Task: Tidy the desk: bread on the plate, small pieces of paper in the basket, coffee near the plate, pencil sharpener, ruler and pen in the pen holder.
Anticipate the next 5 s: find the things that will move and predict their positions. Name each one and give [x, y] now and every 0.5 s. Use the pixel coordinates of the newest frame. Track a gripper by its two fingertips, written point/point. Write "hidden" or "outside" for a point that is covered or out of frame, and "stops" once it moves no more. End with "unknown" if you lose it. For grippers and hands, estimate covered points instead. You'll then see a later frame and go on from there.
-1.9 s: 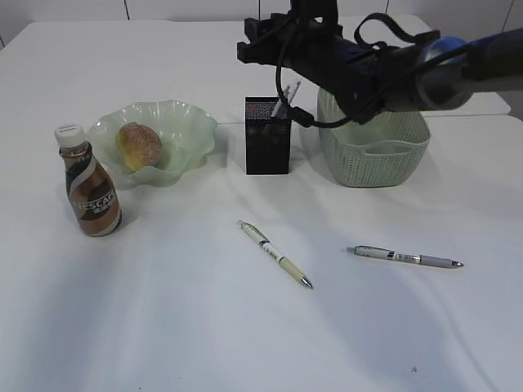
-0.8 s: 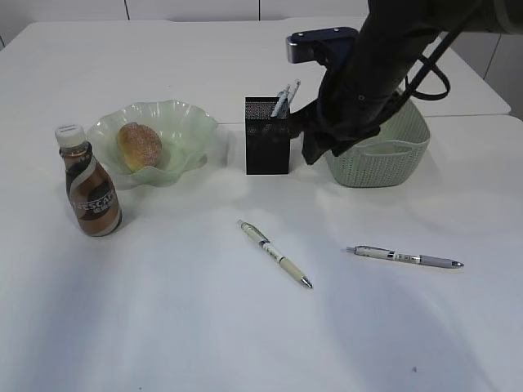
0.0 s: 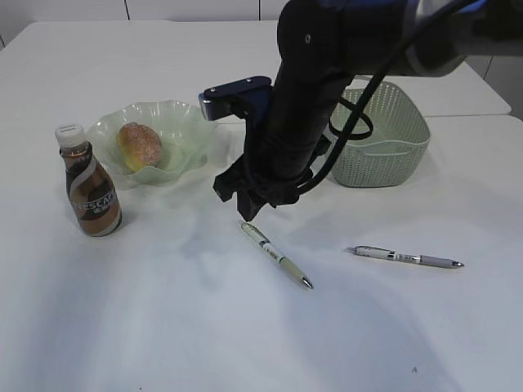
robot's right gripper: [242, 213]/[266, 201] [251, 230]/[273, 216] [241, 213]/[262, 200] [243, 221]/[263, 207] [247, 242]/[266, 228] [248, 241]/[267, 227] [247, 240]/[267, 226] [247, 243]/[266, 229] [247, 247]/[266, 232] [247, 251]/[266, 236] [252, 246]/[261, 240]

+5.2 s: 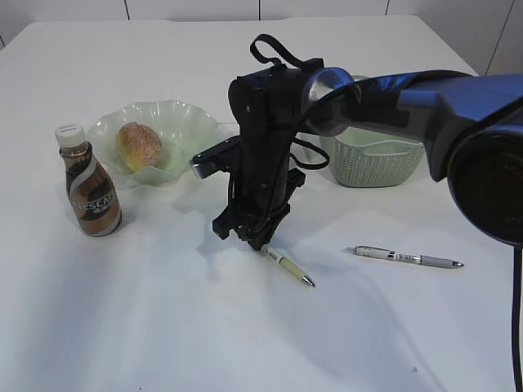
cream and white pen: [276, 256] [276, 256] [279, 256] [248, 202] [224, 150] [244, 115] [244, 78] [245, 42] [248, 51] [247, 55] [257, 42]
robot's right gripper: [253, 246]/[262, 239] [254, 245]/[261, 239] [255, 242]/[260, 238] [237, 210]/[243, 206] [203, 126]/[209, 123] [230, 98]/[236, 95] [245, 37]/[251, 35] [237, 6]/[243, 4] [239, 26]/[245, 24] [241, 36]/[247, 34] [248, 14]/[255, 12]

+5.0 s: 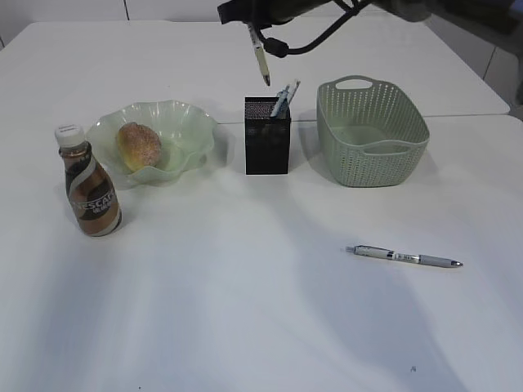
cream and white pen: [257, 42] [260, 43] [264, 44] [266, 47] [266, 46] [264, 53] [263, 71] [263, 80] [270, 103] [275, 123] [275, 123]
robot's right gripper: [247, 14]/[254, 12] [254, 16]/[261, 14] [261, 15]/[268, 13] [264, 28]/[271, 26] [264, 24]/[270, 23] [262, 40]/[268, 38] [261, 51]/[267, 50] [260, 63]/[266, 62] [251, 66]/[271, 61] [250, 46]/[273, 40] [265, 45]/[289, 35]

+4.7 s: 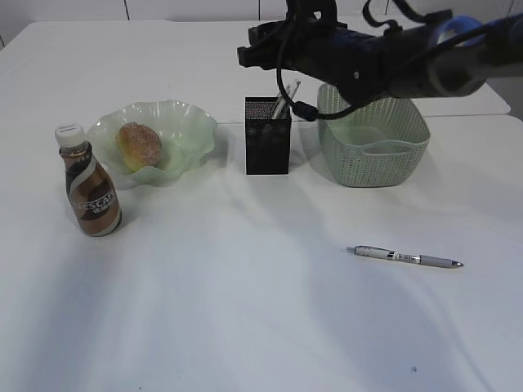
robot's right gripper: [253, 37]/[277, 31] [287, 46]/[310, 31] [359, 139]/[374, 118] [377, 172]/[382, 149] [361, 176]/[367, 156] [396, 153]/[401, 134] [434, 116]/[439, 97] [432, 197]/[431, 177] [431, 206]/[428, 186] [397, 233]/[393, 209] [386, 240]/[381, 217]

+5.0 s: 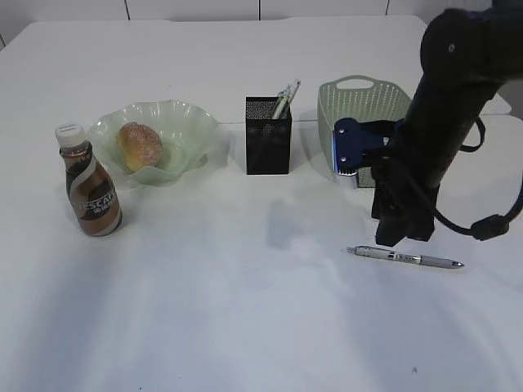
robot's right gripper: [385, 241]/[380, 218] [397, 250]/[393, 229] [390, 262]/[386, 241] [386, 263]/[383, 242] [380, 254]/[377, 234] [377, 260]/[375, 240] [387, 265]/[383, 245] [397, 265]/[394, 245] stops

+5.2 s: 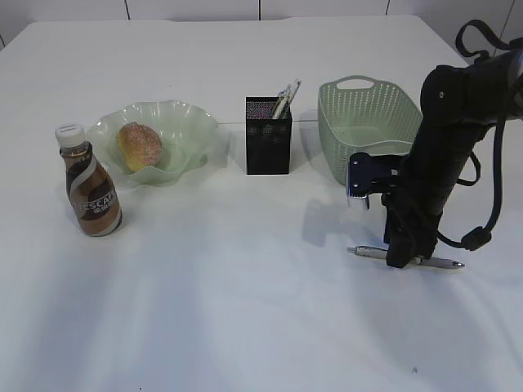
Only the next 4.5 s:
grey and white pen: [404, 256] [405, 257] [405, 258] [404, 258] [368, 221] [321, 176] [286, 106] [283, 56] [266, 53] [255, 73]
robot's right gripper: [396, 265]/[393, 245] [396, 269]/[392, 249] [395, 265]/[393, 253] [394, 262]/[393, 255] [385, 255]/[385, 249] [325, 189]/[327, 184] [274, 105]/[278, 102] [279, 25]/[284, 24] [262, 55]/[267, 53] [246, 50]/[251, 47]

